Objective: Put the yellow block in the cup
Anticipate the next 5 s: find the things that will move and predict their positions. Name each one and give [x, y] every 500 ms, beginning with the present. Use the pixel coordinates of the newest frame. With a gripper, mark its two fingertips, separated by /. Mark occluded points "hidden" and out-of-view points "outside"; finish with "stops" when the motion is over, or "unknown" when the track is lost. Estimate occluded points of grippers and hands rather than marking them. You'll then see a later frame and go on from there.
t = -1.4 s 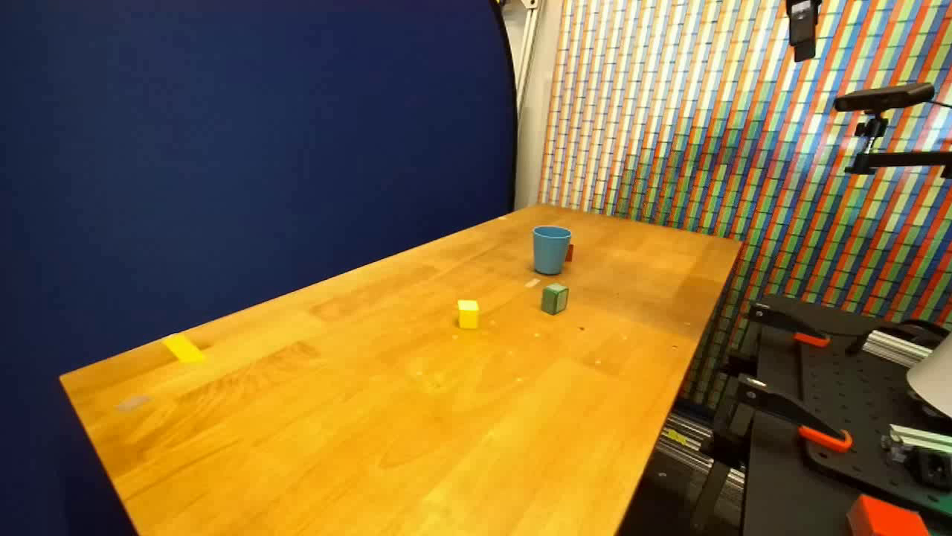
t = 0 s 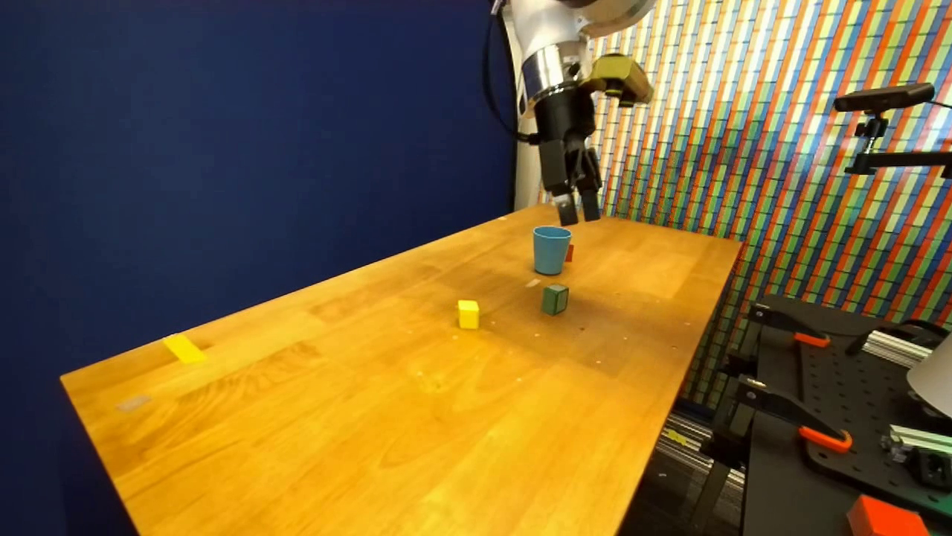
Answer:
yellow block: [467, 314] [467, 314] [468, 314] [471, 313] [476, 305] [489, 269] [502, 232] [521, 206] [547, 198] hidden hidden
gripper: [592, 221]/[571, 226] [518, 292]/[493, 308] [482, 306]/[456, 323] [480, 302]/[460, 312] [486, 305]/[455, 316] [481, 323]/[467, 327] [489, 270]/[474, 271] [532, 203]/[517, 202] [558, 211]/[542, 210] [570, 229]/[553, 229] [576, 228]/[550, 229]

